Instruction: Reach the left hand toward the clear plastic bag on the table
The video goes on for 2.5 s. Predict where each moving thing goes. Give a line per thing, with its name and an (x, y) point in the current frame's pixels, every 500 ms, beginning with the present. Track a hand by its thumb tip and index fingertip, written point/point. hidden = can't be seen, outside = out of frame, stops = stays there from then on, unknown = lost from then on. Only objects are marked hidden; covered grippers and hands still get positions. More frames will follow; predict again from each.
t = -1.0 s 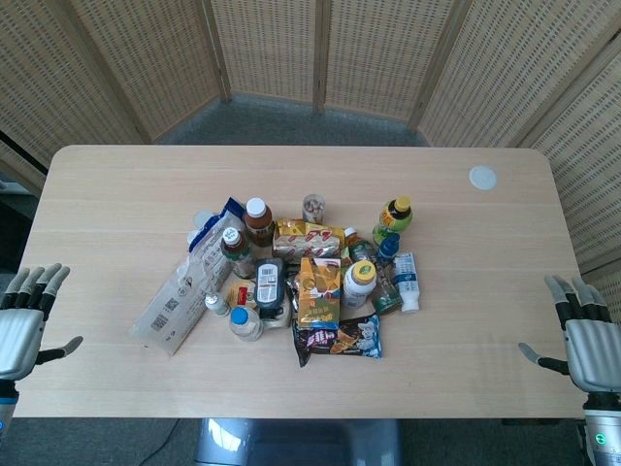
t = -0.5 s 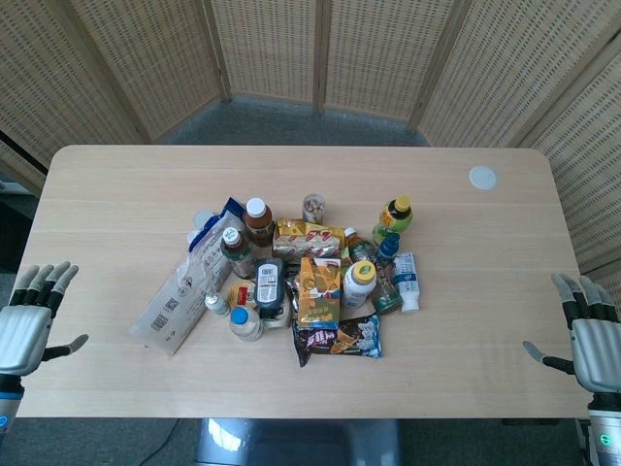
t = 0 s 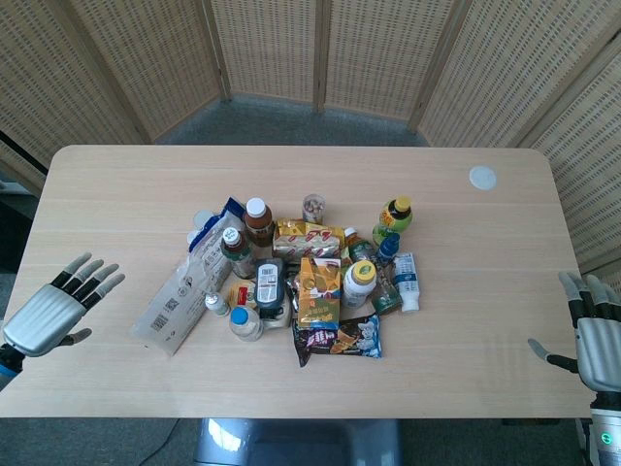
left robot hand: (90, 331)/(123, 277) (124, 309)/(159, 278) (160, 305)/(196, 277) (185, 306)/(215, 280) (191, 309)/(210, 290) (185, 310)/(197, 299)

